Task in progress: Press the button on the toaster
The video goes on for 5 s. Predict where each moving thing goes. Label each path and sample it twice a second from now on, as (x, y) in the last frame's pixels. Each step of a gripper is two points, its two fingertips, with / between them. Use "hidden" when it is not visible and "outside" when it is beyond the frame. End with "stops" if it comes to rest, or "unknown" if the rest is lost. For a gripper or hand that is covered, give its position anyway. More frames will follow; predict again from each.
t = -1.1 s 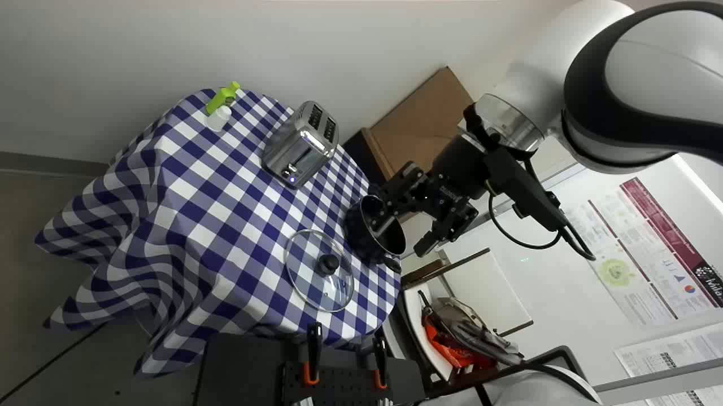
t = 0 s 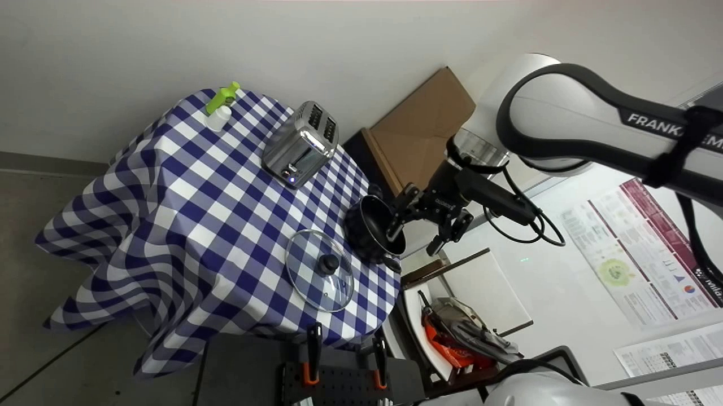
gripper: (428, 252)/(391, 238) (411, 241)/(378, 231) (388, 229)/(360, 217) (373, 219)/(347, 206) (351, 208)/(326, 195) (329, 197)/(304, 186) (324, 193)/(298, 185) (320, 193)/(293, 186) (318, 191)/(291, 185) (320, 189)/(293, 183) (310, 190)/(284, 182)

